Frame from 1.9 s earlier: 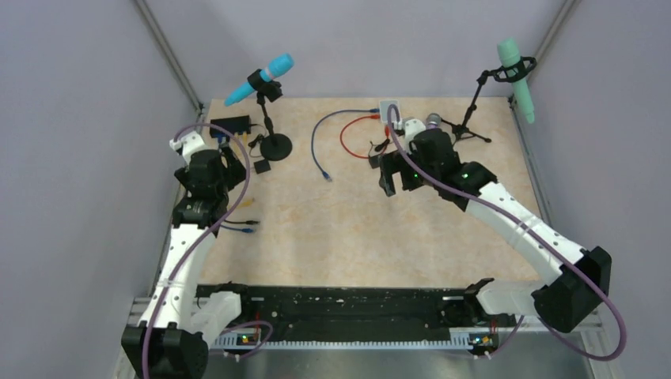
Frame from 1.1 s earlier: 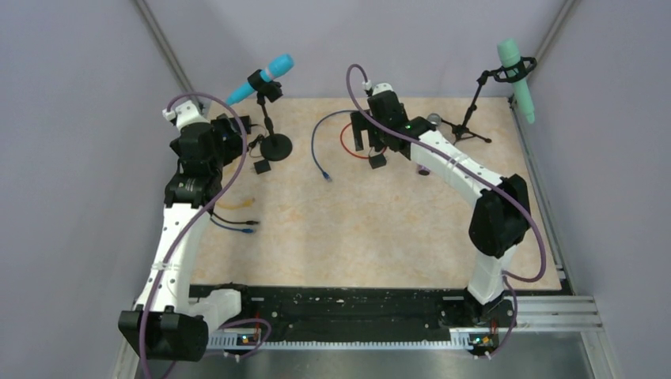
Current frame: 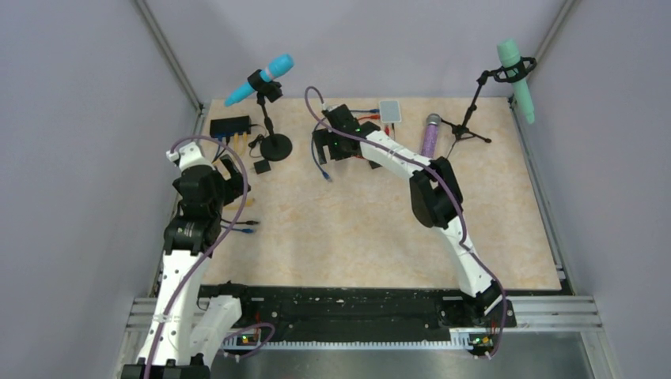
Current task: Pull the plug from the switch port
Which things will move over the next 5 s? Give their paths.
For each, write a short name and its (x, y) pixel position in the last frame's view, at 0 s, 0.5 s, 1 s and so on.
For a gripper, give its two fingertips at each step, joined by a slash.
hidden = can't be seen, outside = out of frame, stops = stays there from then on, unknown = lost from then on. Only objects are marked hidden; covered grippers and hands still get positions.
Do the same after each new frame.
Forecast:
small white network switch: (390, 111) (390, 111) (390, 111) (387, 112) (381, 119) (381, 119) (381, 119) (381, 119) (375, 123) (355, 147) (353, 149)
blue ethernet cable: (323, 129) (323, 129) (323, 129) (335, 153) (340, 177) (340, 179) (340, 179) (340, 179) (349, 185) (344, 223) (344, 226)
red ethernet cable: (364, 137) (364, 137) (364, 137) (370, 140) (385, 151) (385, 151) (385, 151) (385, 151) (385, 154) (380, 175) (380, 177)
black power adapter: (377, 161) hidden hidden (389, 164) (413, 168) hidden hidden hidden (414, 168) (414, 169) hidden
robot's left gripper: (211, 190)/(240, 175) (208, 191)/(238, 176) (210, 192)/(240, 178) (212, 191)/(242, 177) (217, 188)/(247, 176) (211, 189)/(242, 175) (212, 194)/(242, 180) (213, 195)/(243, 180) (216, 194)/(246, 180) (228, 187)/(257, 175) (264, 176)/(290, 170)
robot's right gripper: (321, 162)/(344, 155) (319, 173)/(333, 165) (328, 176)/(331, 174) (352, 210)/(354, 209) (361, 216)/(379, 206) (346, 165)/(369, 162) (333, 165)/(354, 164) (327, 170)/(339, 169) (340, 186)/(342, 185) (341, 238)/(346, 235) (360, 183)/(382, 179)

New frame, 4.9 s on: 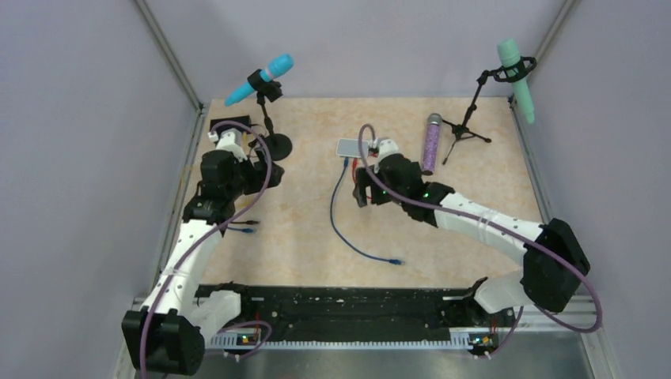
small white network switch: (353, 149) (353, 149) (353, 149) (355, 151) (364, 174) (372, 193) (377, 197) (383, 202) (387, 204) (387, 196) (387, 188)
blue ethernet cable: (344, 226) (344, 226) (344, 226) (340, 224) (337, 243) (340, 261) (343, 264) (346, 268) (350, 271) (355, 269) (360, 268)
red ethernet cable: (380, 177) (380, 177) (380, 177) (378, 182) (380, 212) (386, 234) (392, 240) (399, 245) (404, 247) (408, 236) (412, 226)
robot's left gripper: (256, 176)/(282, 169) (304, 160)/(327, 157) (326, 148)/(344, 145) (335, 149)/(350, 147) (343, 169)/(354, 168) (364, 206)/(375, 204) (353, 210)/(373, 208) (342, 208)/(367, 210) (355, 190)/(376, 193) (369, 196)/(383, 196) (372, 210)/(386, 207)
robot's right gripper: (355, 193)/(377, 187) (361, 156)/(380, 159) (367, 142)/(382, 145) (361, 150)/(374, 152) (364, 172)/(375, 175) (385, 194)/(399, 197) (398, 187)/(415, 191) (408, 208)/(424, 215) (399, 209)/(412, 217) (391, 205)/(403, 212) (390, 192)/(403, 196)

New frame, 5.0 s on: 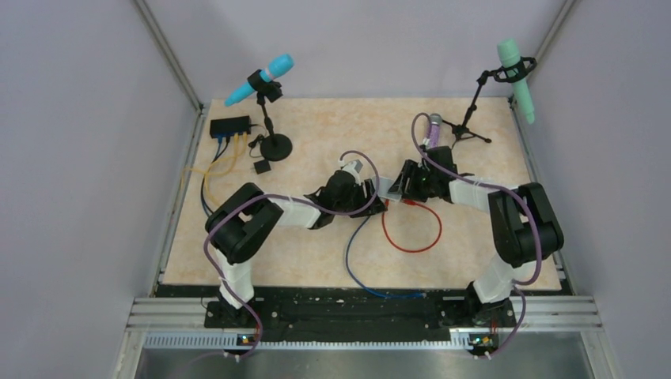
small white network switch: (387, 188) (386, 188) (385, 187) (386, 184) (386, 183) (386, 184) (387, 184) (388, 182) (389, 177) stops
blue ethernet cable: (360, 268) (359, 267) (365, 266) (377, 266) (380, 266) (382, 267) (385, 268) (391, 263) (398, 254) (403, 250) (405, 252)
red ethernet cable: (412, 226) (411, 226) (411, 225) (411, 221) (411, 221) (413, 220) (415, 218) (416, 216) stops
robot's left gripper: (372, 210)/(386, 207) (345, 217)/(367, 216) (346, 267)/(363, 269) (374, 273)/(374, 273) (380, 262)/(380, 262) (364, 260)/(383, 255) (384, 261)/(385, 260) (388, 253)/(389, 253) (391, 235)/(391, 235) (393, 258)/(403, 248) (353, 224)/(380, 218)
robot's right gripper: (391, 191)/(403, 196) (396, 193)/(411, 195) (405, 214)/(420, 217) (409, 214)/(425, 218) (416, 211)/(434, 215) (417, 211)/(436, 215) (417, 210)/(436, 214) (417, 210)/(436, 214) (417, 210)/(436, 215) (416, 209)/(435, 213) (407, 196)/(426, 201)

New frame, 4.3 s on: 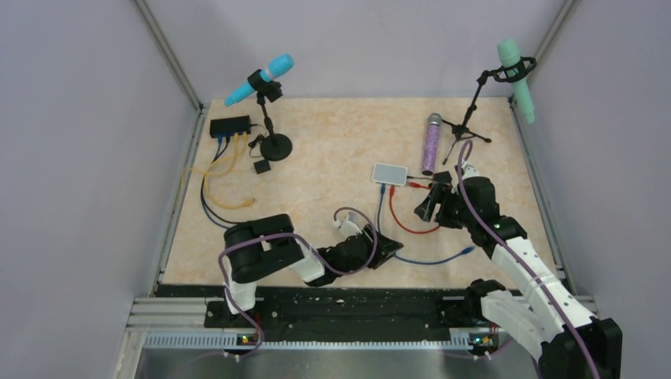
small white network switch: (390, 174) (390, 176) (390, 178) (391, 180) (391, 182) (391, 185) (391, 187) (391, 189) (392, 191) stops
blue ethernet cable: (403, 249) (404, 251) (406, 253) (408, 255) (410, 257) (411, 259) (413, 261) (415, 263) (417, 265) stops
red ethernet cable: (417, 209) (418, 211) (419, 213) (420, 214) (420, 216) (421, 218) (422, 220) (423, 221) (423, 223) stops
robot's left gripper: (395, 252)/(402, 244) (363, 258)/(386, 249) (343, 175)/(369, 171) (364, 172)/(383, 172) (374, 194)/(384, 194) (360, 205)/(383, 209) (379, 171)/(392, 196) (378, 188)/(380, 214) (383, 185)/(385, 210) (388, 192)/(390, 212) (387, 199)/(391, 220)
robot's right gripper: (417, 210)/(436, 214) (412, 208)/(431, 213) (402, 177)/(419, 182) (397, 176)/(409, 180) (396, 192)/(407, 195) (407, 193)/(425, 199) (413, 188)/(426, 201) (416, 190)/(426, 206) (415, 186)/(420, 200) (412, 188)/(417, 199) (414, 195)/(416, 201)

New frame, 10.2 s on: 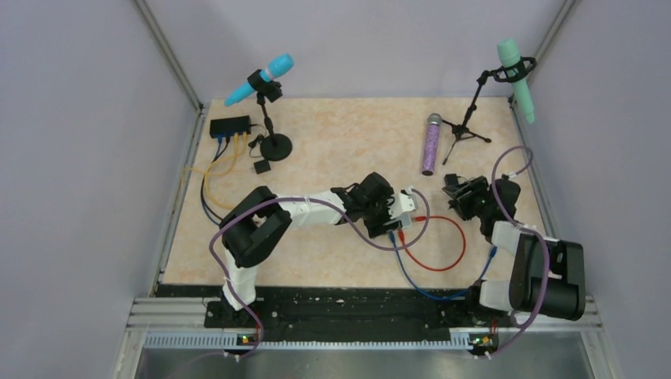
robot's left gripper: (380, 212)/(385, 233) (379, 212)/(384, 233) (378, 212)/(383, 233) (378, 212)/(385, 232) (379, 212)/(386, 232) (367, 214)/(378, 239) (346, 177)/(366, 195) (367, 208)/(377, 225) (373, 211)/(384, 234) stops
robot's right gripper: (446, 189)/(451, 200) (463, 194)/(473, 206) (447, 187)/(453, 197) (424, 200)/(430, 208) (415, 219)/(422, 226) (413, 224)/(420, 231) (414, 218)/(425, 226) (414, 219)/(425, 227) (413, 221)/(422, 229) (407, 224)/(416, 231) (396, 226)/(401, 231)

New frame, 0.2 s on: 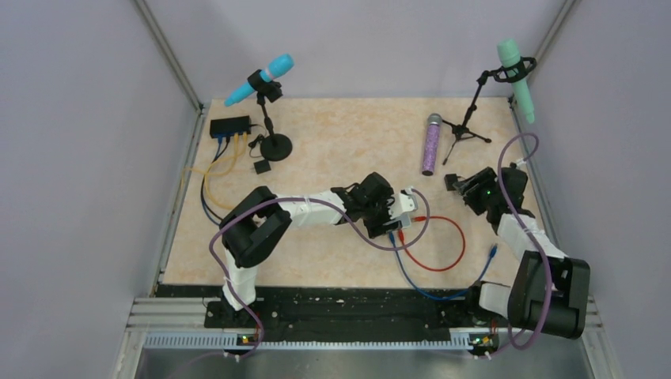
robot's left gripper: (379, 212)/(384, 233) (379, 212)/(384, 233) (378, 212)/(384, 232) (379, 212)/(386, 232) (378, 212)/(387, 236) (349, 209)/(363, 234) (360, 189)/(375, 206) (372, 207)/(383, 228) (374, 210)/(385, 234) stops
robot's right gripper: (456, 185)/(465, 197) (462, 183)/(472, 193) (433, 196)/(439, 206) (418, 210)/(424, 217) (413, 224)/(419, 231) (414, 220)/(422, 227) (414, 219)/(425, 227) (413, 221)/(424, 229) (412, 221)/(422, 229) (403, 227)/(410, 233) (397, 227)/(402, 231)

